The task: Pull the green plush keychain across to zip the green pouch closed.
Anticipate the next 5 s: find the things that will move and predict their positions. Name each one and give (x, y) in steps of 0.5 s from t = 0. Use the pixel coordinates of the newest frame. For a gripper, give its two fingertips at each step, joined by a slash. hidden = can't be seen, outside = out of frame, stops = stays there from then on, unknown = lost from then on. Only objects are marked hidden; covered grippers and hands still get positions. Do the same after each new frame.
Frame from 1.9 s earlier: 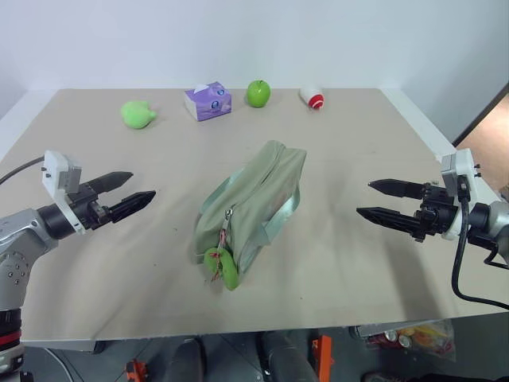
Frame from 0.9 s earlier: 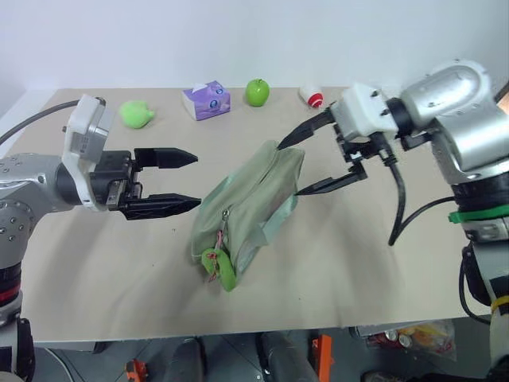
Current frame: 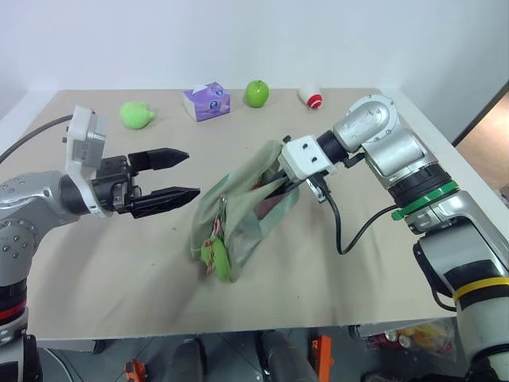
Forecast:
green pouch: (245, 207) (270, 167) (252, 179) (234, 190) (232, 193) (230, 193) stops
green plush keychain: (216, 257) (199, 169) (178, 182) (157, 196) (153, 200) (151, 200) (151, 202) (149, 202) (146, 188) (142, 152) (138, 117)
left gripper: (189, 155)/(200, 190) (147, 134)/(163, 152) (151, 133)/(166, 151) (154, 131)/(169, 150) (151, 138)/(164, 154) (138, 149)/(151, 162) (119, 155)/(135, 166) (119, 178)/(137, 189) (128, 181)/(145, 193) (129, 149)/(141, 158) (131, 117)/(137, 123)
right gripper: (258, 186)/(262, 197) (281, 154)/(280, 160) (261, 159)/(260, 174) (242, 163)/(239, 187) (304, 153)/(307, 185) (303, 167)/(303, 198) (292, 179)/(288, 197) (288, 183)/(281, 194) stops

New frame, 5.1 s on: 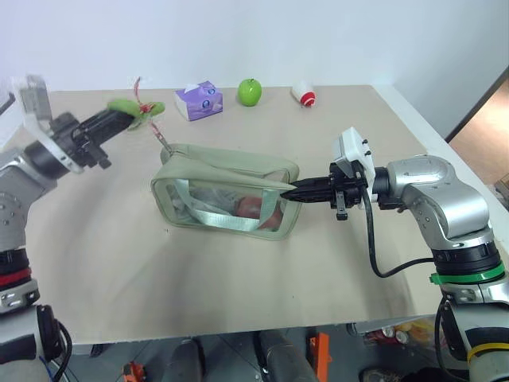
green plush keychain: (137, 110) (215, 131) (251, 162) (224, 143) (175, 199) (176, 201) (176, 201) (177, 197) (178, 195) (180, 194) (183, 194)
left gripper: (131, 111)/(136, 116) (208, 125)/(210, 132) (247, 146)/(245, 157) (218, 102)/(221, 138) (170, 134)/(179, 169) (111, 146)/(127, 166) (146, 176)/(158, 197) (161, 166)/(168, 177) (161, 169)/(167, 176) (162, 170)/(167, 175) (166, 170)/(170, 174)
right gripper: (286, 185)/(279, 195) (286, 185)/(280, 196) (288, 187)/(282, 197) (283, 185)/(276, 196) (278, 185)/(270, 195) (276, 185)/(269, 196) (276, 187)/(269, 198) (278, 188)/(270, 198) (286, 165)/(282, 192) (293, 133)/(291, 172) (229, 179)/(222, 214)

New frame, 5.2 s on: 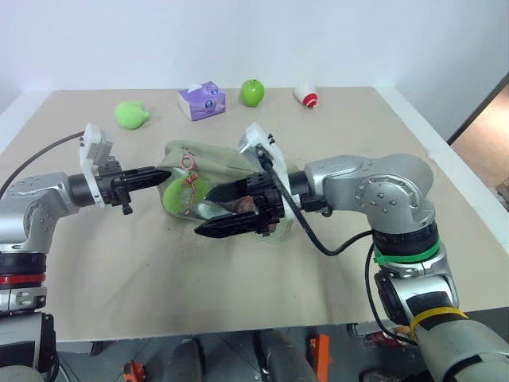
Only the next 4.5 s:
green pouch: (229, 191) (230, 190) (232, 189) (231, 188) (231, 183) (231, 179) (233, 182) (238, 187) stops
green plush keychain: (185, 194) (187, 191) (180, 186) (178, 184) (181, 183) (180, 183) (189, 161) (229, 132) (312, 159) (336, 203)
left gripper: (167, 169)/(172, 174) (168, 168)/(173, 172) (168, 167)/(173, 171) (168, 166)/(173, 171) (168, 166)/(173, 171) (168, 166)/(173, 170) (171, 166)/(175, 170) (175, 166)/(180, 170) (176, 169)/(181, 173) (176, 174)/(181, 178)
right gripper: (204, 198)/(194, 231) (198, 191)/(180, 217) (189, 181)/(170, 208) (202, 180)/(187, 209) (206, 175)/(192, 203) (197, 170)/(185, 190) (205, 146)/(199, 157) (245, 111)/(241, 122) (328, 142)/(324, 151) (348, 195)/(347, 201)

